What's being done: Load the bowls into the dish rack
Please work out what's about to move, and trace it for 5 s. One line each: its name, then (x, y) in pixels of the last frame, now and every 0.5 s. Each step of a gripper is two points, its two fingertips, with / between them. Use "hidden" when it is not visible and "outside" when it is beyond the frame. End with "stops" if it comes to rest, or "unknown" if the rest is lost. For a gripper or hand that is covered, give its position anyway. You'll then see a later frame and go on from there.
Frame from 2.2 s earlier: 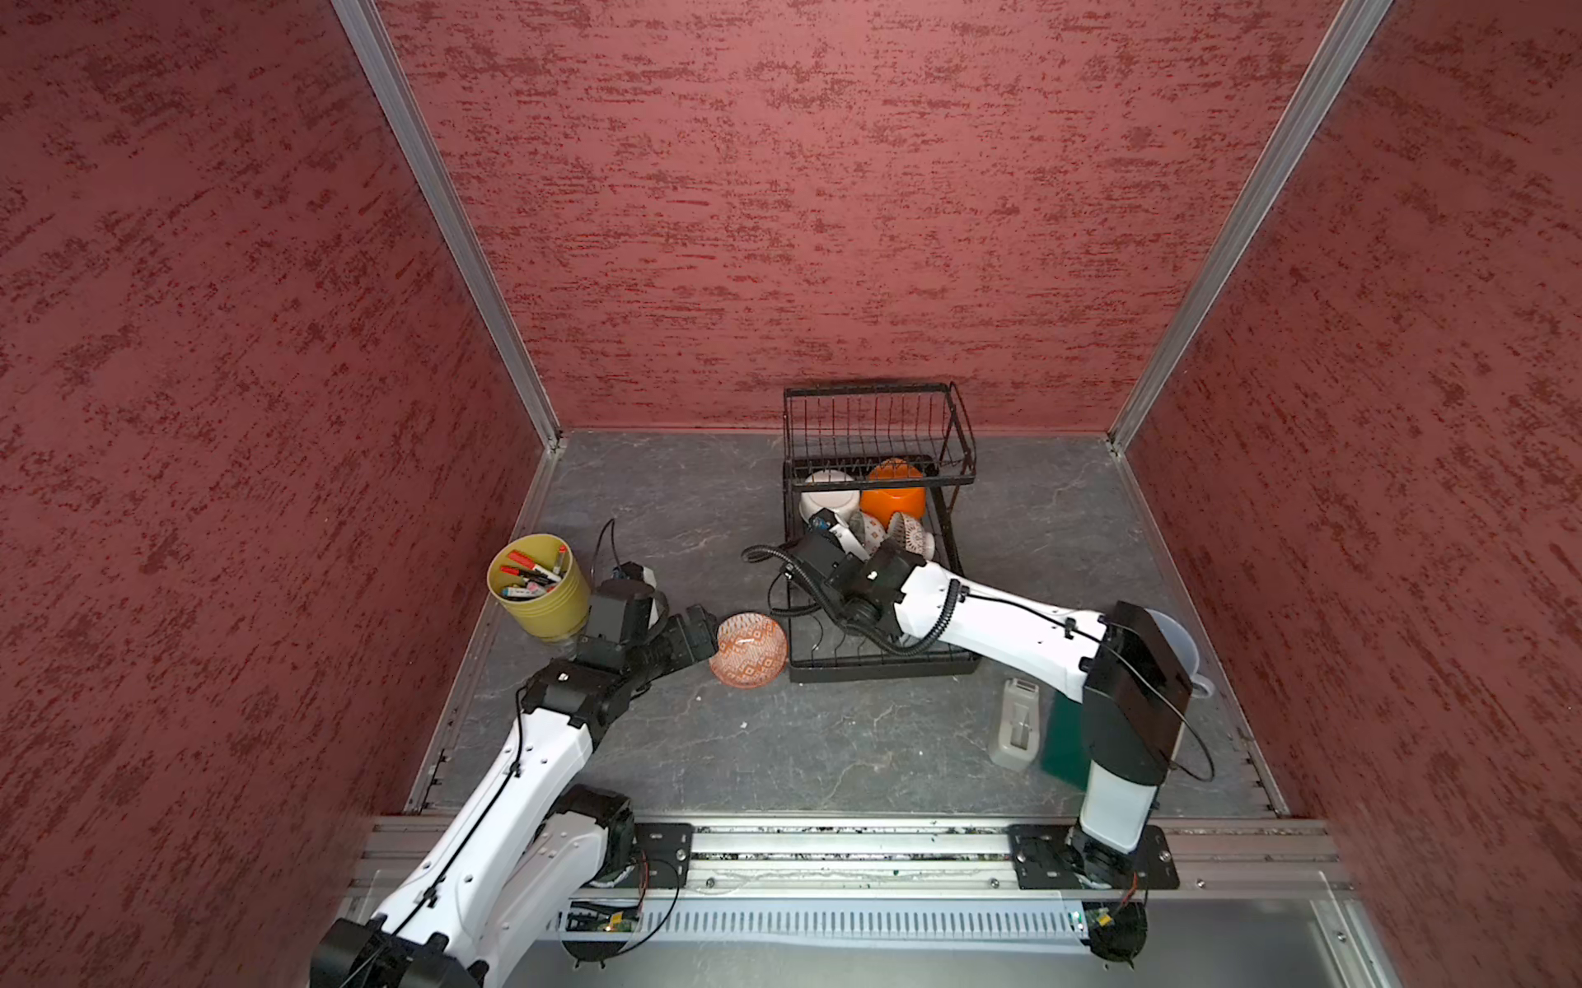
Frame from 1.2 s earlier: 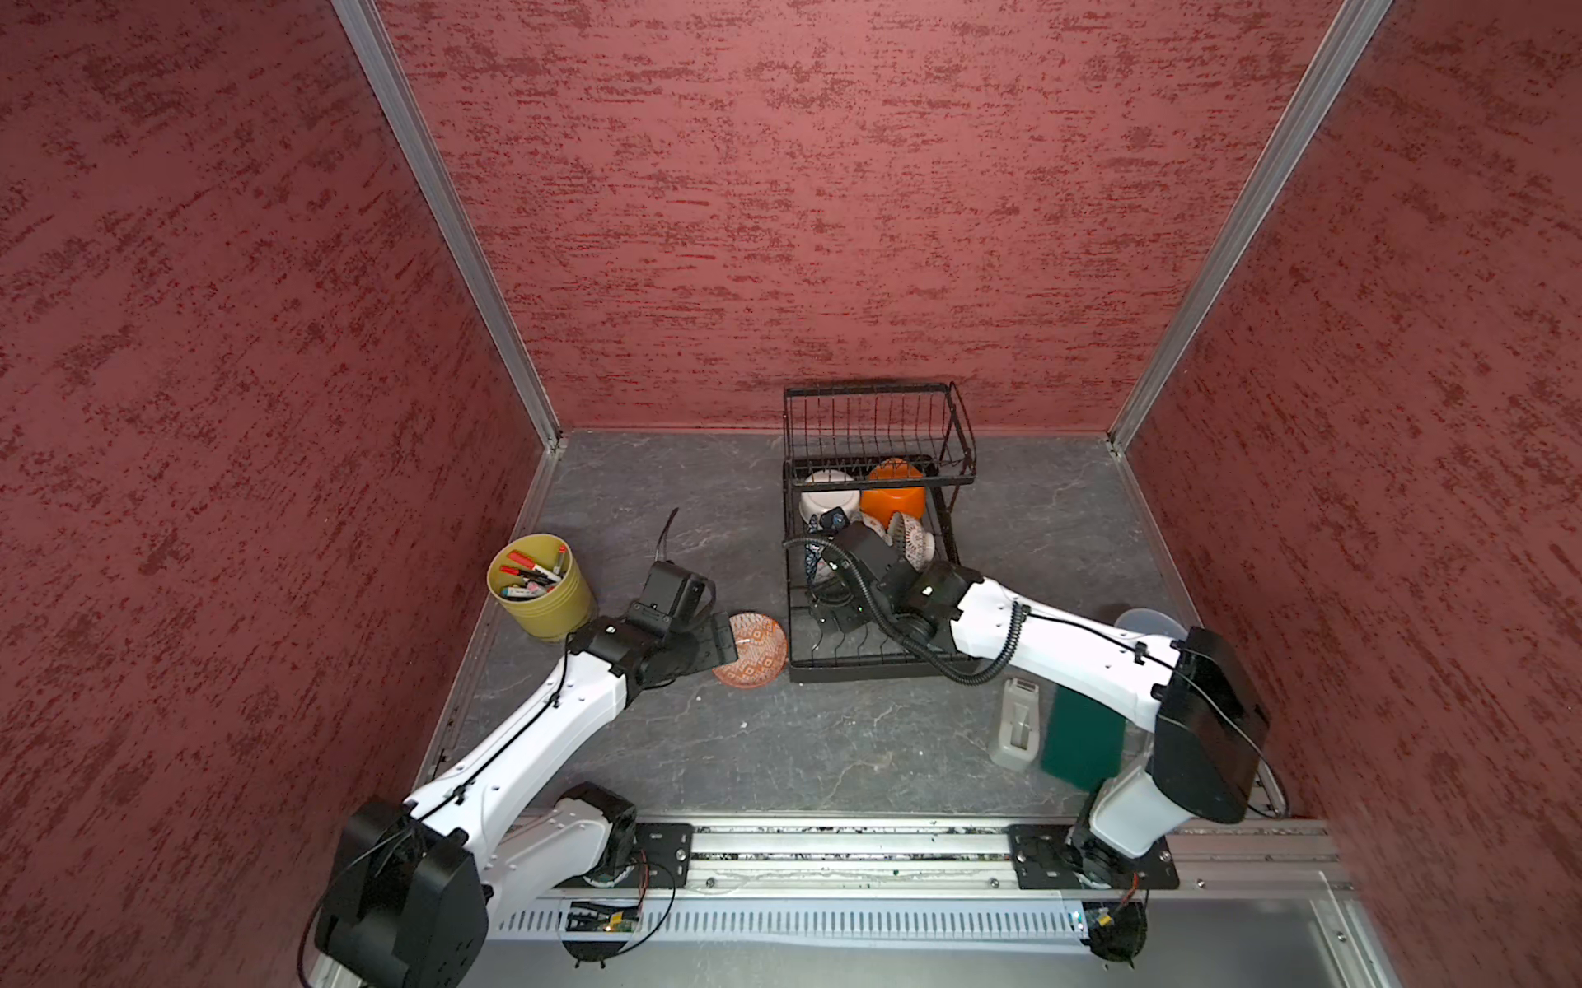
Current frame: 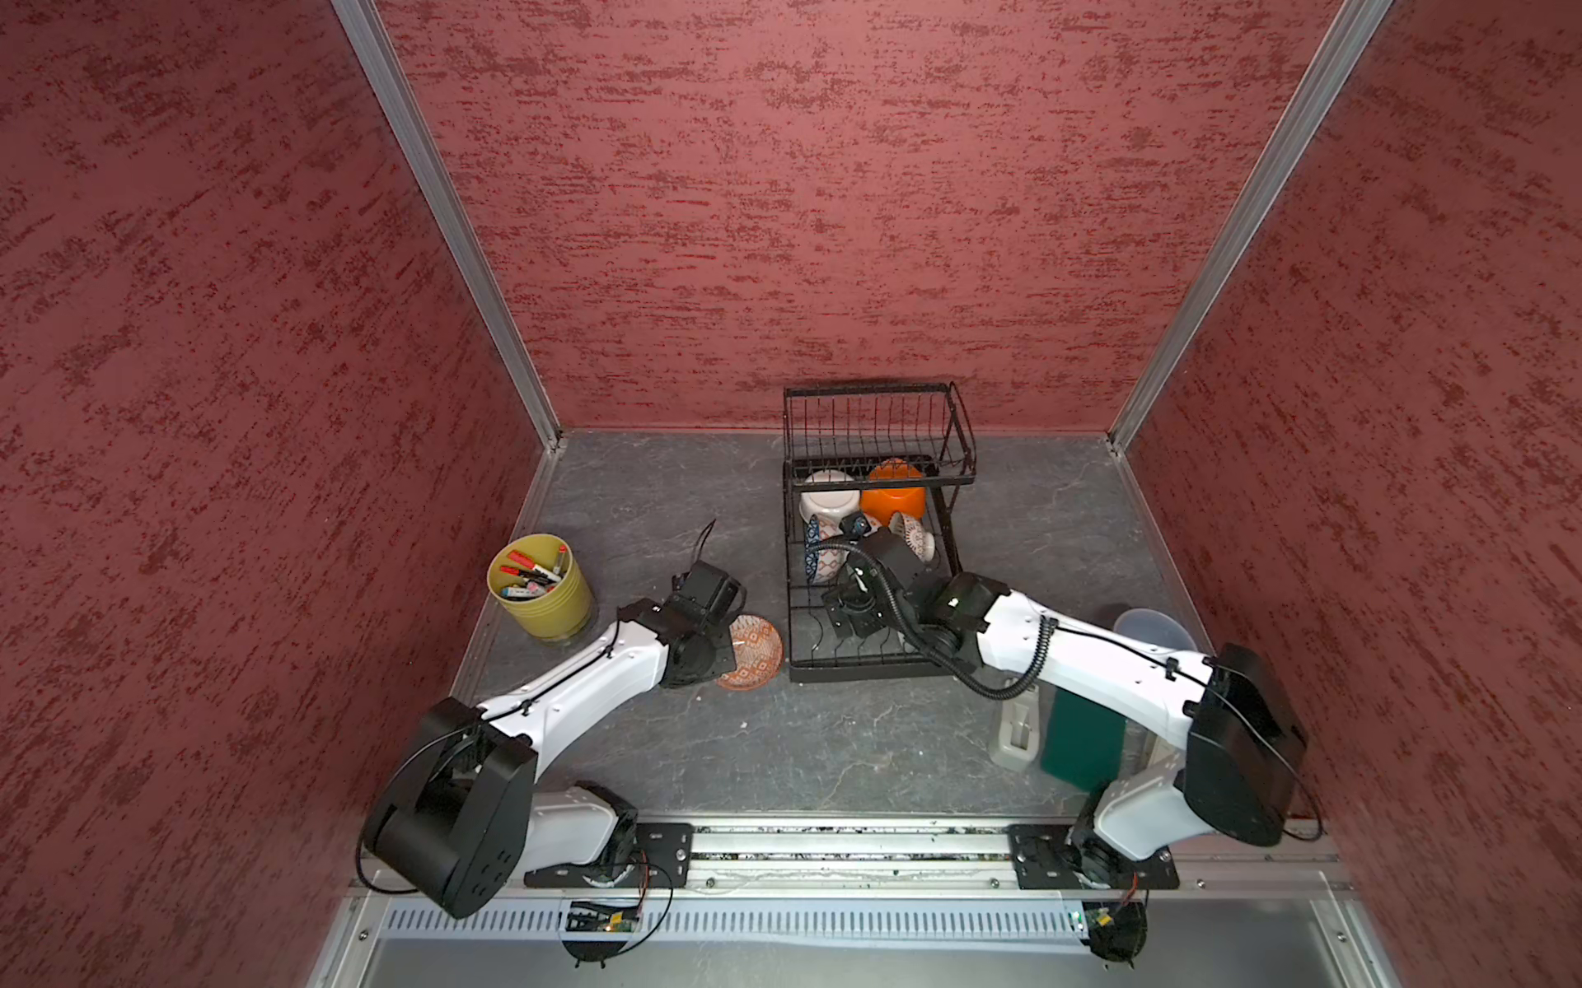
orange patterned bowl: (747, 650) (742, 645) (747, 637) (761, 629) (769, 627) (769, 627) (771, 625) (792, 616) (817, 606) (855, 598) hidden
robot's left gripper: (706, 664)/(711, 663) (702, 653)/(705, 653) (704, 642)/(707, 641) (718, 632)/(721, 631) (724, 629)/(728, 629) (724, 629)/(728, 628) (723, 623)/(735, 621) (699, 621)/(756, 612) (692, 623)/(755, 612) (685, 623)/(748, 609) (665, 623)/(727, 605)
robot's right gripper: (830, 599)/(886, 571) (826, 603)/(881, 575) (808, 609)/(857, 584) (789, 620)/(826, 601) (792, 618)/(809, 609) (793, 612)/(797, 610) (796, 608)/(799, 607) (813, 603)/(816, 602) (859, 584)/(862, 582) (900, 569)/(903, 568) (904, 582)/(907, 581)

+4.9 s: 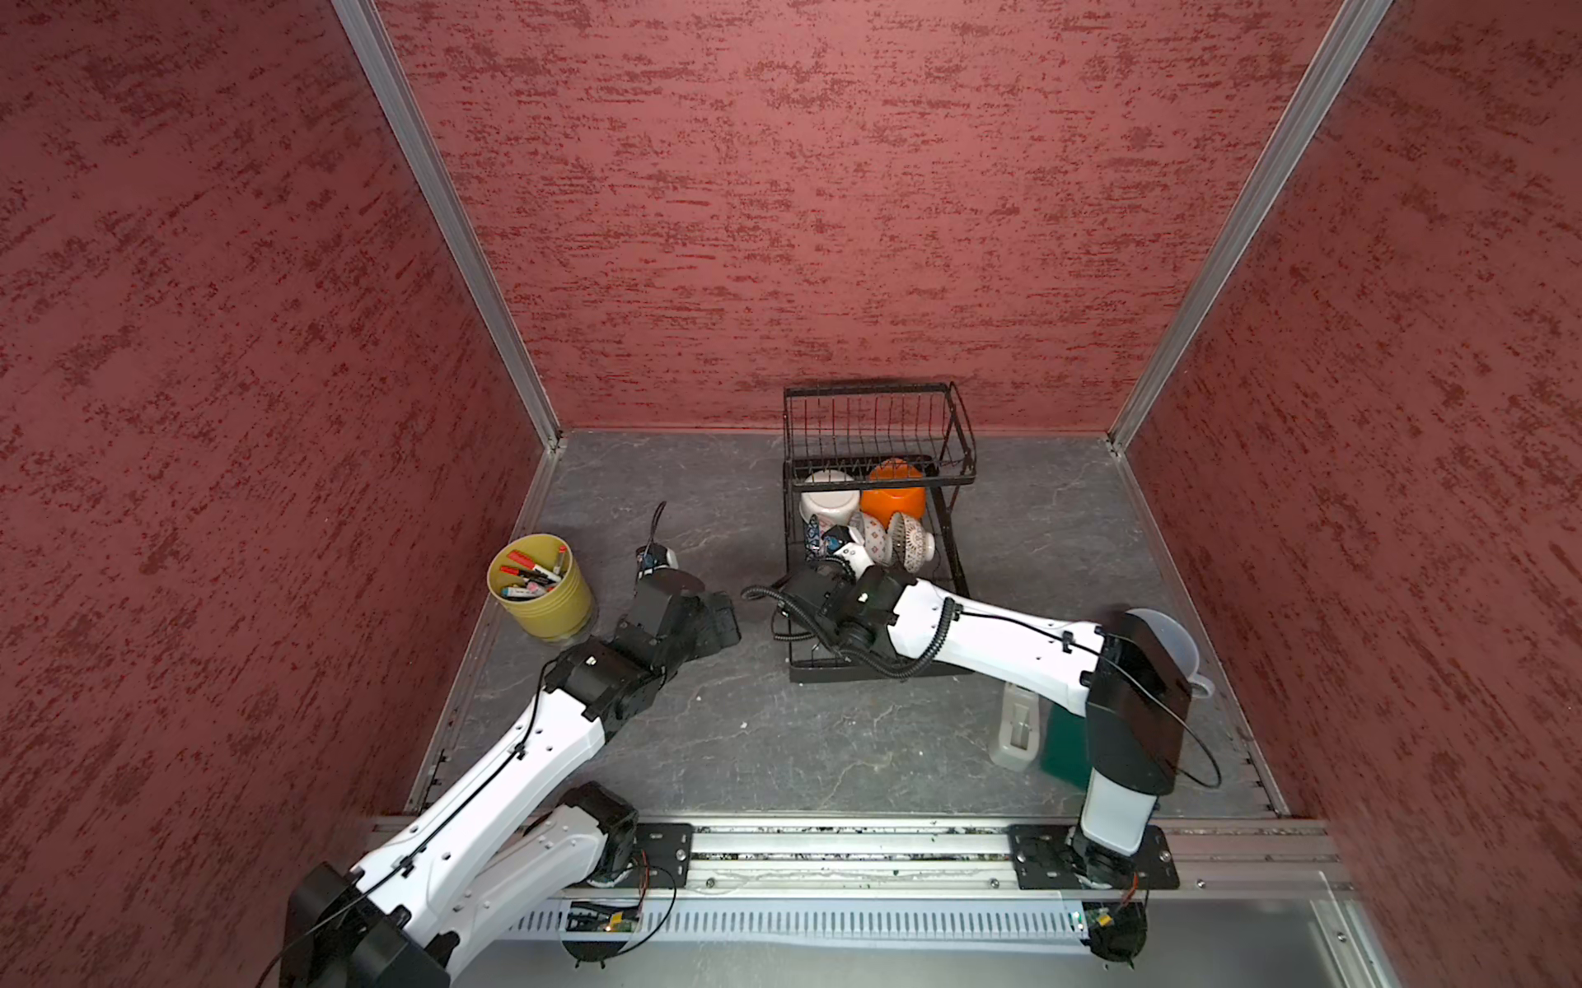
robot's left gripper: (668, 623)/(730, 606) (660, 629)/(720, 610) (653, 631)/(713, 610) stops
robot's right gripper: (900, 577)/(903, 576) (912, 587)/(914, 586) (900, 584)/(902, 582) (899, 583)/(901, 581) (891, 583)/(893, 582) (881, 587)/(882, 585) (867, 598)/(872, 592) (858, 606)/(870, 592) (838, 622)/(872, 588) (828, 601)/(882, 571) (880, 569)/(945, 555)

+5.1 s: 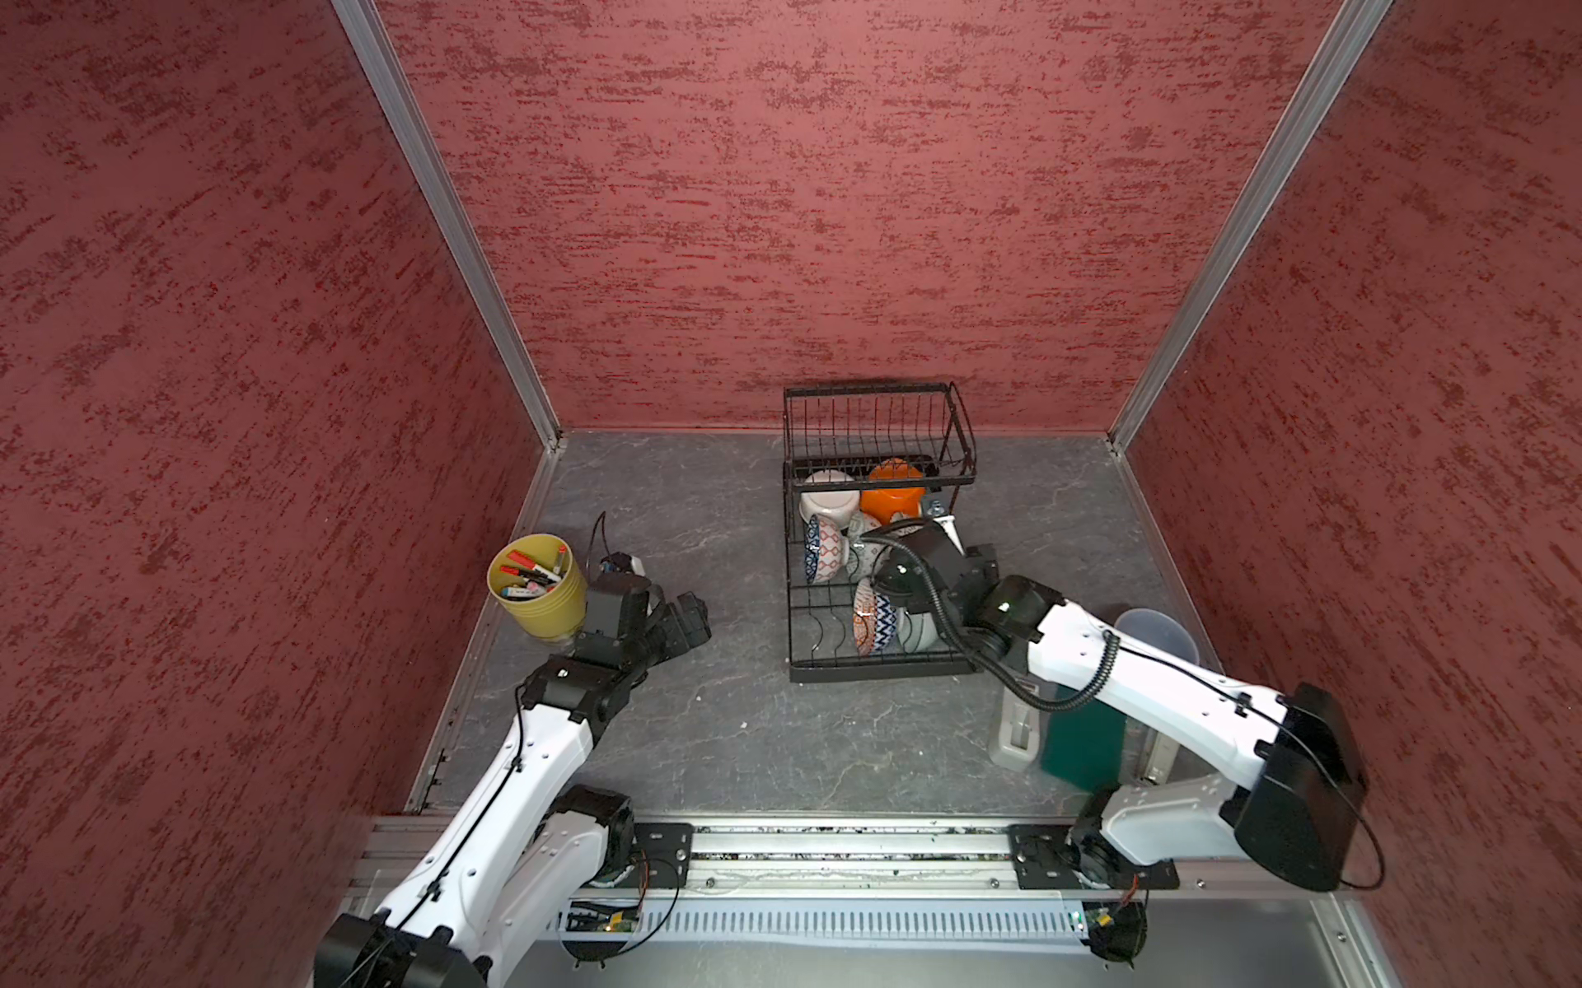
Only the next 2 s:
robot's left gripper: (647, 629)/(704, 607) (637, 609)/(695, 587) (623, 594)/(683, 575) (596, 581)/(656, 560) (588, 571)/(647, 553)
robot's right gripper: (901, 562)/(967, 553) (960, 554)/(1023, 552) (1004, 538)/(1063, 542) (1023, 551)/(1080, 557) (1020, 553)/(1078, 556)

